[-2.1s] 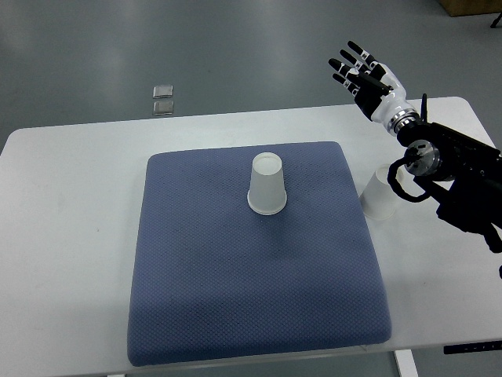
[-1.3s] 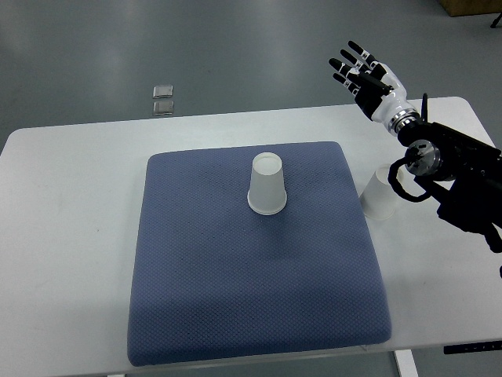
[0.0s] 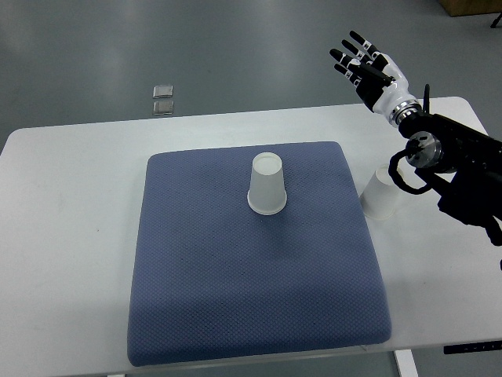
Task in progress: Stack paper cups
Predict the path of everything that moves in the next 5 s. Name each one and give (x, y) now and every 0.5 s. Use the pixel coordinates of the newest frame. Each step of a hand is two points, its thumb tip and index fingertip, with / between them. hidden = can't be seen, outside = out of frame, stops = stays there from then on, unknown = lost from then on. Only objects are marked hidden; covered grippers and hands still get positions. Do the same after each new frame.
white paper cup: (381, 192) (381, 192) (381, 192) (381, 192) (381, 192) (381, 192) (381, 192) (379, 192) (377, 189) (374, 152) (344, 115)
white and black robot hand: (348, 66)/(351, 33) (349, 46)/(358, 11) (344, 53)/(354, 11) (359, 108)/(343, 59) (391, 173)/(349, 134) (401, 190)/(358, 156) (399, 199)/(358, 168) (393, 200)/(359, 176) (387, 195)/(360, 179) (386, 159)/(358, 142) (358, 120)/(326, 105)

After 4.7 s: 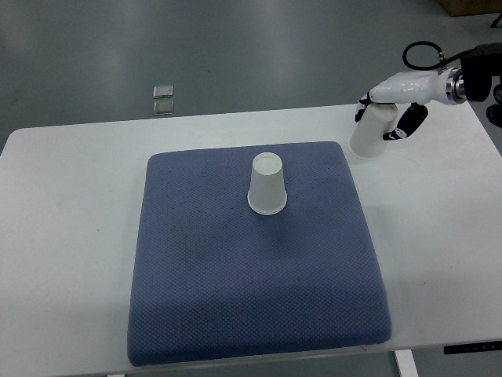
white paper cup: (372, 131) (325, 104) (300, 125) (275, 147) (269, 149) (267, 153) (266, 169) (267, 181) stops
white and black robot hand: (384, 137)/(356, 120) (340, 108)/(306, 94) (314, 129)/(280, 118) (288, 150)/(253, 141) (282, 153)/(248, 143) (281, 156)/(244, 145) (284, 161)/(239, 144) (294, 145)/(247, 115) (302, 98)/(273, 47) (331, 63)/(329, 13) (365, 58)/(378, 21)

